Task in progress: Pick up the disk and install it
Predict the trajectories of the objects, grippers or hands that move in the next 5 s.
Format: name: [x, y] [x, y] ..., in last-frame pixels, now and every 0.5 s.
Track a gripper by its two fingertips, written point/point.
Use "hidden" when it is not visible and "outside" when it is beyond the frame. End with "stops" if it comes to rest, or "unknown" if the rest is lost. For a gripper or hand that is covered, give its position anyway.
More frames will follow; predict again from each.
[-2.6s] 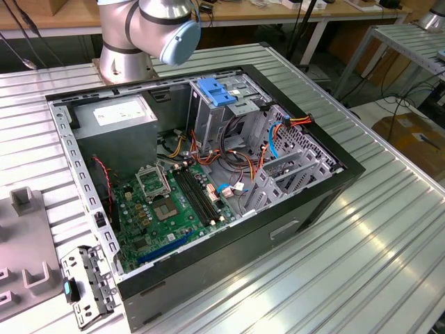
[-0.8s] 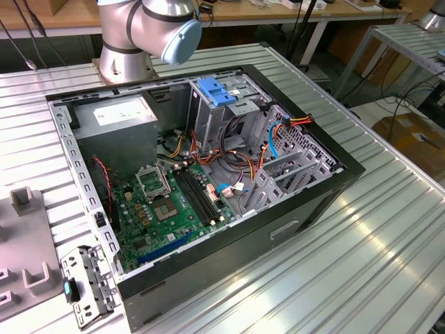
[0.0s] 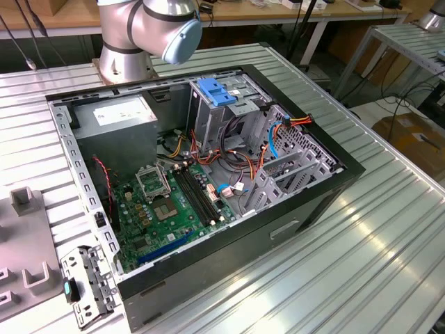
hard disk in blue caddy: hidden hidden [4, 97] [9, 83] [14, 70] [20, 66] [27, 63] [35, 60] [45, 58] [60, 56] [83, 54]
gripper: outside outside outside outside outside outside outside outside [1, 29]/[3, 41] [27, 28]/[30, 39] [51, 26]/[56, 37]

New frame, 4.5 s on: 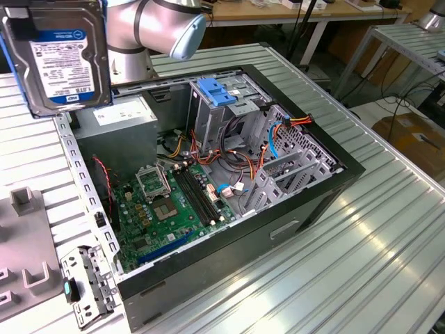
hard disk in blue caddy: [60, 56] [83, 54] [101, 52] [115, 51] [124, 52] [132, 54] [139, 55] [141, 56] [143, 57] [145, 60] [148, 63]
gripper: [27, 28]/[30, 39] [51, 26]/[56, 37] [76, 25]/[81, 36] [97, 24]/[102, 34] [110, 24]/[116, 33] [114, 27]/[120, 37] [119, 31]/[125, 42] [120, 32]/[126, 42] stops

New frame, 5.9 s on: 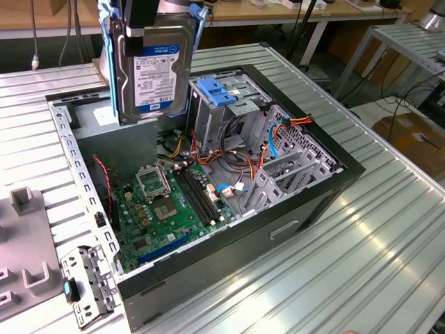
hard disk in blue caddy: [153, 68] [160, 69] [166, 71] [173, 73] [180, 73] [181, 72] [181, 72] [181, 72] [183, 74] [185, 76] [187, 78]
gripper: [128, 43]/[135, 54] [132, 49]/[140, 60] [139, 52]/[146, 64] [150, 51]/[158, 63] [158, 51]/[166, 62] [159, 51]/[167, 62] [159, 51]/[167, 62] [159, 51]/[168, 62] [159, 51]/[168, 62] [160, 51]/[168, 62] [164, 56]/[173, 68]

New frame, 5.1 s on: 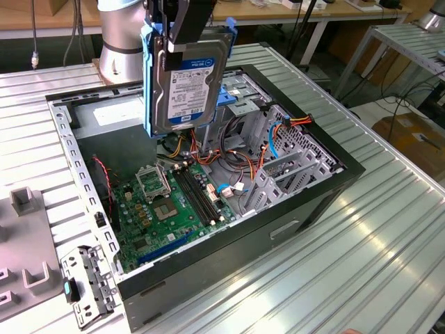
hard disk in blue caddy: [187, 79] [200, 82] [213, 86] [226, 90] [241, 87] [250, 85] [256, 84] [267, 98] [280, 105] [295, 109] [296, 109]
gripper: [165, 58]/[174, 70] [173, 66]/[182, 79] [184, 72]/[193, 85] [207, 70]/[217, 82] [226, 67]/[236, 79] [236, 66]/[247, 78] [240, 67]/[251, 78] [253, 80]/[265, 92] [272, 94]/[284, 107] [286, 92]/[298, 104] [288, 92]/[301, 104]

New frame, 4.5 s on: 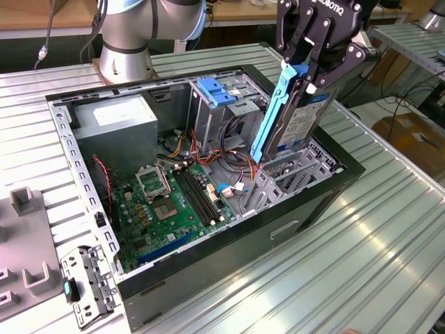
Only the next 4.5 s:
hard disk in blue caddy: [295, 109] [296, 109] [296, 109] [297, 111] [299, 113] [301, 115] [302, 117] [303, 120] [304, 123] [305, 126]
gripper: [286, 92]/[298, 104] [288, 92]/[301, 104] [288, 92]/[301, 104] [288, 92]/[301, 104] [290, 96]/[302, 108] [293, 99]/[305, 111] [295, 101]/[307, 113] [299, 105]/[311, 117] [299, 109]/[311, 122] [299, 111]/[311, 123]

